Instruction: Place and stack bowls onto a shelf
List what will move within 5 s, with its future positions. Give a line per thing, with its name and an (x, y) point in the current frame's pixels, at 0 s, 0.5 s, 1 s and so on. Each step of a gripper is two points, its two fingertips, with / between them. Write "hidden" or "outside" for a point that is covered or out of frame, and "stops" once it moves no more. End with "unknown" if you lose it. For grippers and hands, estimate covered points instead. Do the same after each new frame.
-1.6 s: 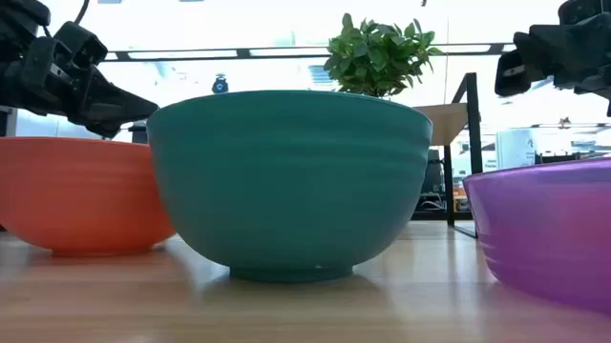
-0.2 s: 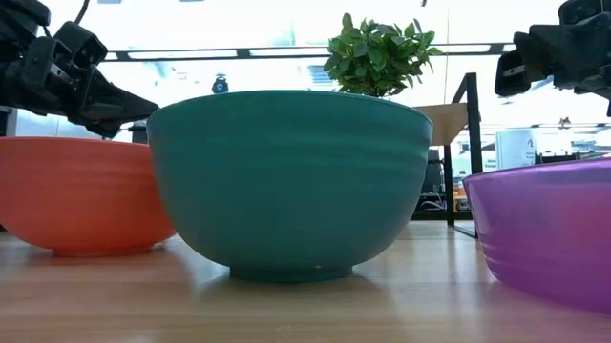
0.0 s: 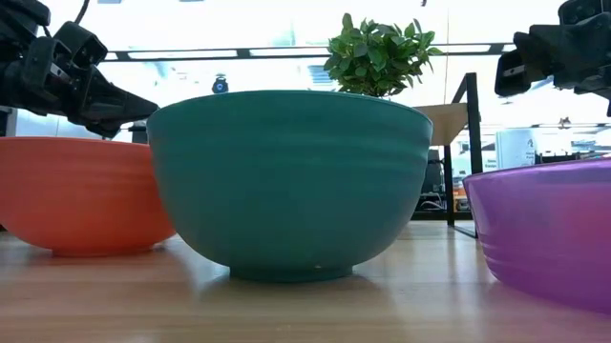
robot's left gripper: (158, 112)/(157, 110) (158, 112)/(157, 110) (159, 112)/(157, 110) (154, 22)/(152, 16) (151, 13)/(149, 8) (152, 7)/(150, 1) outside outside outside outside outside
robot's right gripper: (522, 43)/(512, 47) (521, 43)/(512, 47) (521, 43)/(512, 47) (527, 17)/(517, 25) outside outside outside outside outside/(607, 23) (572, 87)/(566, 95) (581, 138)/(573, 141)

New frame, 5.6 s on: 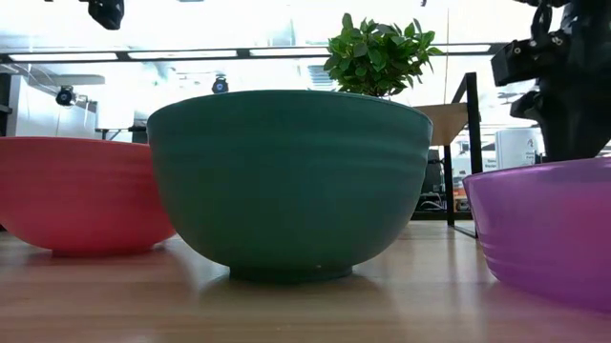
lime green translucent bowl: hidden hidden hidden hidden (487, 34) (382, 31) (379, 100) stops
robot's left gripper: outside outside outside outside outside outside outside outside outside outside (138, 46)/(139, 43)
robot's right gripper: (567, 156)/(550, 159) (563, 186)/(550, 186) (558, 198)/(558, 198) (585, 123)/(585, 123) outside (388, 6)/(388, 6) (390, 82)/(390, 82) (392, 73)/(390, 75) (402, 28)/(399, 35) (441, 13)/(435, 21) outside/(466, 5)

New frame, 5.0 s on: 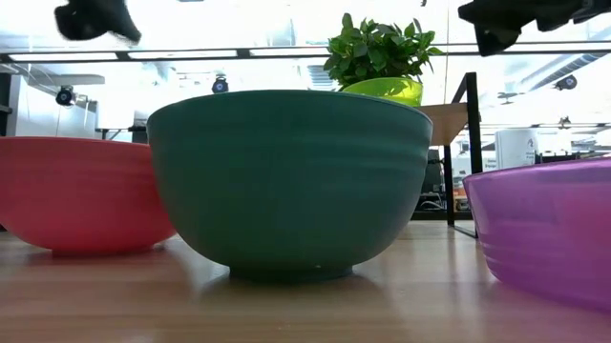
red bowl: (89, 195) (89, 195) (89, 195) (89, 195) (88, 195) (86, 195) (56, 189) (124, 62) (214, 23) (240, 47) (250, 80)
robot's left gripper: (138, 46)/(139, 43) (61, 83)/(61, 79) (57, 72)/(46, 46) (34, 102)/outside (44, 157)/outside (41, 186)/(18, 189) outside (72, 19)/(72, 19) outside (254, 58)/(254, 58) (254, 85)/(254, 85)
robot's right gripper: outside/(466, 5) outside outside outside outside outside outside outside outside outside outside

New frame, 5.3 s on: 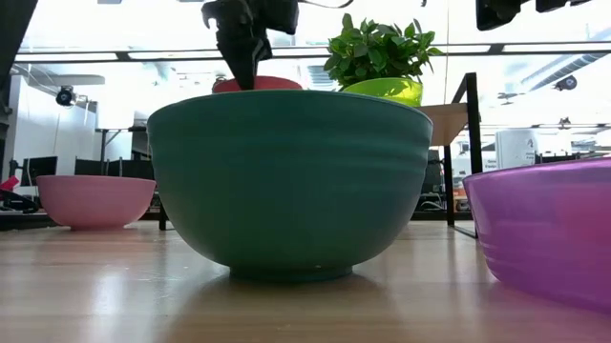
robot's left gripper: (249, 97)/(249, 97) (253, 98)/(251, 97) (251, 74)/(247, 71) (256, 3)/outside outside (195, 1)/outside outside outside outside outside outside
robot's right gripper: outside outside outside outside outside outside (587, 42)/(595, 62) outside (582, 150)/(606, 156) (576, 158)/(600, 164) (572, 188)/(594, 189)

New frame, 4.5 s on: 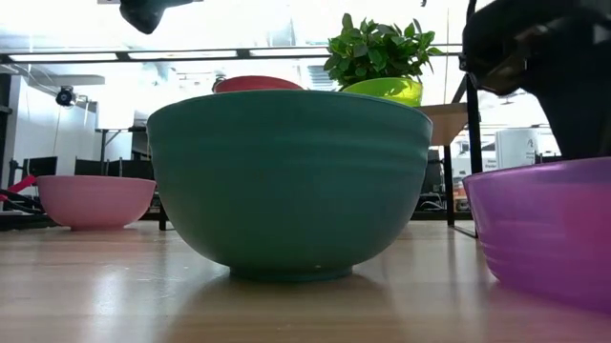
orange translucent bowl: hidden hidden hidden (597, 165) (519, 18) (377, 7) (386, 36) (388, 48) (388, 60) (383, 72) (381, 76)
robot's right gripper: (576, 158)/(600, 164) (572, 188)/(594, 189) (586, 201)/(594, 200) (604, 140)/(604, 140) outside outside (395, 22)/(395, 22) (394, 30)/(394, 30) (393, 45)/(393, 45) (385, 45)/(386, 46) (383, 37)/(385, 40)

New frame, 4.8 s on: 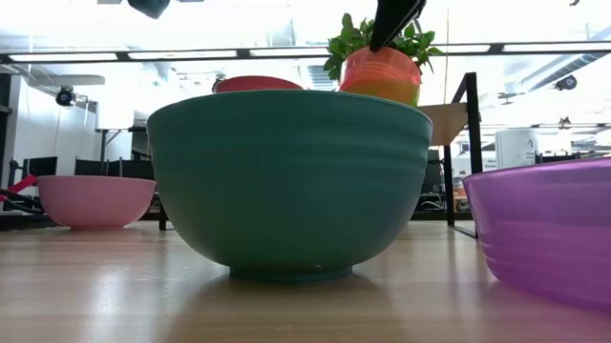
orange translucent bowl: (381, 76) (381, 76) (381, 76) (382, 91) stops
pink bowl: (95, 202) (95, 202) (95, 202) (95, 202) (95, 202) (95, 202) (95, 202) (95, 202) (94, 202) (87, 200) (80, 199)
robot's left gripper: outside outside outside outside outside (188, 4)/outside (130, 83)/(131, 70) (92, 137)/(90, 138) (95, 165)/(89, 169) (95, 182)/(92, 188) (92, 198)/(92, 201)
robot's right gripper: (384, 44)/(385, 47) (359, 9)/(360, 11) (351, 13)/(351, 13) (354, 44)/(354, 44) (350, 13)/(351, 13) outside outside outside outside outside outside

